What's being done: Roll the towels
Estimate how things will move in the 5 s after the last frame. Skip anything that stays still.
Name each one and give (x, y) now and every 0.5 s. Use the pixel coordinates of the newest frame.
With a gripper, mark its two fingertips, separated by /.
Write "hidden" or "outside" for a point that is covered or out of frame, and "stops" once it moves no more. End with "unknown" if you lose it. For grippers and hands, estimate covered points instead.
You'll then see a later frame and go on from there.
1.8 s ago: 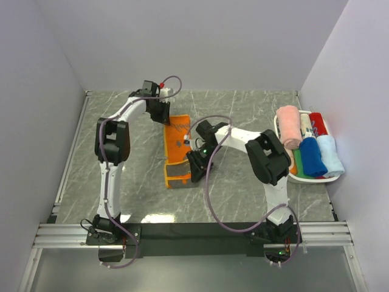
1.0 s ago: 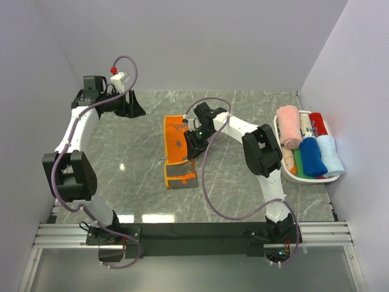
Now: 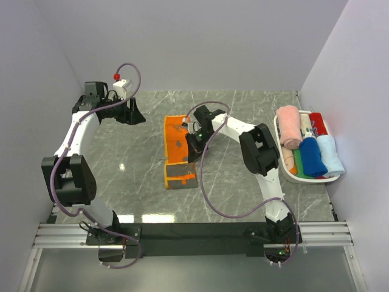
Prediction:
orange and grey towel: (179, 152) (181, 151) (181, 151) (181, 151) (181, 151) (180, 153) (179, 156) (180, 156) (182, 154) (188, 150) (183, 155)
robot's left gripper: (137, 117)/(145, 120) (137, 122)/(146, 126) (158, 156)/(161, 164) (174, 186)/(174, 196) (180, 182)/(179, 192) (181, 186)/(181, 186) (177, 191)/(177, 191) (177, 176)/(177, 176) (178, 176)/(178, 176) (179, 171)/(179, 171) (174, 181)/(174, 181)
robot's right gripper: (189, 162)/(189, 162) (192, 159)/(192, 159) (201, 152)/(205, 152) (189, 174)/(190, 174) (188, 176)/(190, 176) (183, 165)/(185, 165) (178, 171)/(180, 171) (178, 175)/(179, 175) (179, 169)/(187, 166) (197, 163)/(204, 163) (187, 164)/(193, 163)

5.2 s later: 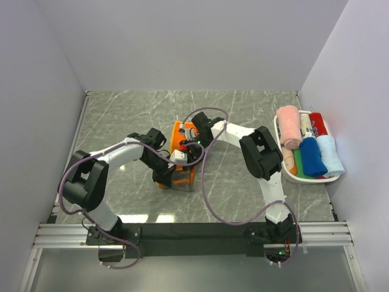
orange and grey towel: (181, 158) (180, 161) (180, 161) (180, 160) (180, 159) (180, 159) (180, 160) (182, 159) (183, 157) (185, 153) (185, 150)
robot's left gripper: (172, 187)/(172, 187) (172, 192)/(172, 192) (172, 190)/(172, 191) (173, 189)/(173, 191) (173, 189)/(173, 190) (174, 189)/(174, 189) (174, 189)/(174, 190) (176, 179)/(176, 179) (179, 179)/(179, 179) (184, 174)/(184, 174) (185, 169)/(185, 169)
robot's right gripper: (184, 169)/(189, 168) (183, 159)/(189, 158) (182, 168)/(187, 167) (186, 174)/(188, 173) (191, 177)/(191, 177) (190, 173)/(192, 173) (188, 162)/(191, 162) (186, 168)/(188, 167) (191, 161)/(199, 161) (219, 135)/(231, 134) (215, 150)/(219, 148)

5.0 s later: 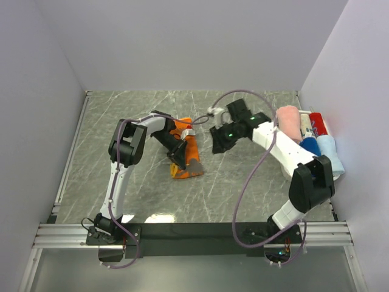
orange and grey towel: (185, 150) (185, 149) (183, 149) (182, 148) (180, 147) (177, 147) (176, 148) (176, 148) (177, 147) (177, 149) (176, 153)
robot's left gripper: (185, 169)/(185, 169) (184, 169)/(184, 169) (182, 167)/(182, 167) (182, 167)/(182, 167) (180, 167)/(181, 166) (162, 160)/(164, 159) (156, 152)/(160, 161) (170, 164)/(171, 176) (172, 170)/(172, 171) (173, 172)/(173, 173) (173, 177)/(173, 178)
robot's right gripper: (213, 152)/(216, 149) (188, 163)/(189, 161) (191, 166)/(192, 164) (190, 163)/(192, 162) (190, 170)/(191, 168) (184, 169)/(186, 168) (181, 171)/(183, 170) (182, 170)/(183, 170) (188, 167)/(193, 166) (224, 139)/(236, 134) (197, 173)/(202, 156)

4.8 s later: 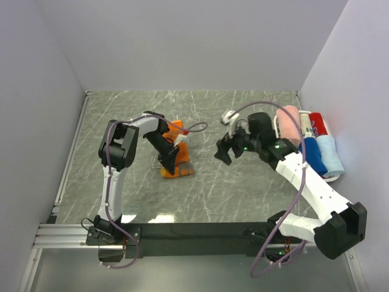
orange and grey towel: (176, 151) (175, 154) (173, 155) (171, 155) (171, 157) (173, 161) (175, 163) (176, 163) (176, 162) (176, 159) (175, 157)
robot's left gripper: (174, 174)/(174, 175) (172, 179)/(172, 179) (170, 178)/(170, 178) (168, 178)/(168, 178) (159, 159)/(160, 161) (137, 148)/(141, 153) (163, 175)/(162, 186) (172, 182)/(170, 189) (171, 185)/(171, 187) (170, 180)/(170, 181) (169, 176)/(170, 176)
robot's right gripper: (215, 155)/(226, 140) (184, 185)/(185, 168) (176, 178)/(176, 174) (173, 180)/(173, 179) (178, 186)/(178, 186) (177, 187)/(177, 187) (175, 188)/(175, 188) (176, 186)/(176, 186) (185, 169)/(190, 168) (215, 146)/(221, 142) (193, 169)/(196, 161)

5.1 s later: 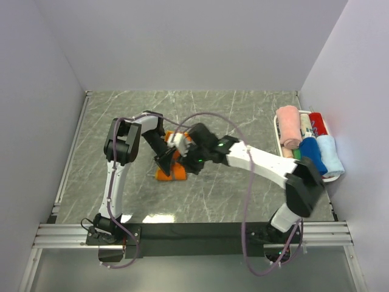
orange and grey towel: (174, 156) (174, 157) (174, 158) (176, 165) stops
robot's left gripper: (169, 176)/(170, 176) (170, 176)/(170, 176) (169, 175)/(170, 175) (157, 153)/(159, 152) (128, 116)/(140, 131) (155, 173)/(156, 188) (171, 177)/(169, 190) (172, 185)/(172, 186) (171, 182)/(171, 183) (173, 177)/(173, 177) (173, 177)/(173, 177)
robot's right gripper: (186, 170)/(189, 162) (173, 179)/(174, 168) (175, 177)/(175, 177) (180, 186)/(180, 185) (179, 184)/(180, 183) (178, 184)/(178, 184) (178, 187)/(179, 187) (179, 183)/(182, 183) (208, 149)/(218, 141) (209, 170)/(215, 161) (175, 186)/(176, 172)

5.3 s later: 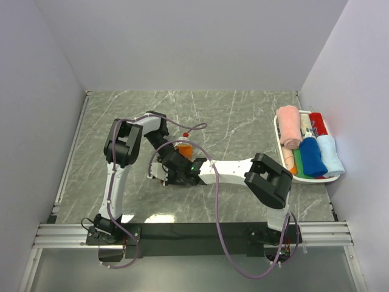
robot's left gripper: (172, 176)/(172, 177) (159, 147)/(161, 149) (145, 156)/(149, 166) (170, 174)/(169, 186) (173, 182)/(172, 184) (174, 179)/(174, 180) (174, 174)/(175, 175) (175, 174)/(175, 174) (173, 172)/(175, 172) (163, 155)/(165, 154) (139, 146)/(144, 153)
robot's right gripper: (175, 179)/(175, 177) (177, 179)/(177, 179) (176, 178)/(176, 178) (176, 181)/(176, 181) (180, 176)/(184, 175) (214, 143)/(221, 138) (205, 176)/(208, 168) (179, 182)/(181, 169) (182, 175)/(182, 175) (181, 174)/(181, 174) (180, 172)/(180, 172)

